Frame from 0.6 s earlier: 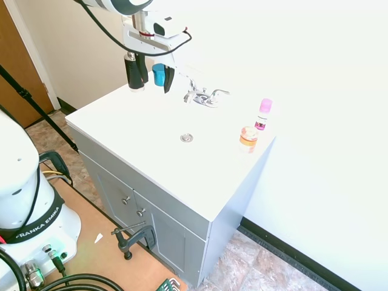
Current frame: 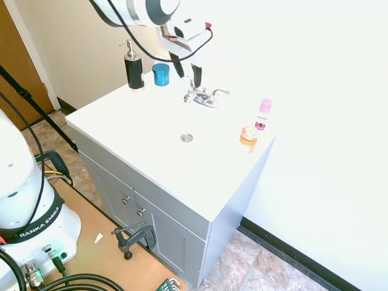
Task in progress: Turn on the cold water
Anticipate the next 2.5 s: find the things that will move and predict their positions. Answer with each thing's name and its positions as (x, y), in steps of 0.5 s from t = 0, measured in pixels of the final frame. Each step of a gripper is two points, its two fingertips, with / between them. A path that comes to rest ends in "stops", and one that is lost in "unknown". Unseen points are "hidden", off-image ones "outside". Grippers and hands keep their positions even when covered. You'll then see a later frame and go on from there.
gripper: (195, 80)/(181, 71) (228, 77)/(215, 69) (240, 85)/(228, 77) (242, 93)/(230, 84) (237, 97)/(225, 88) (227, 100)/(215, 90)

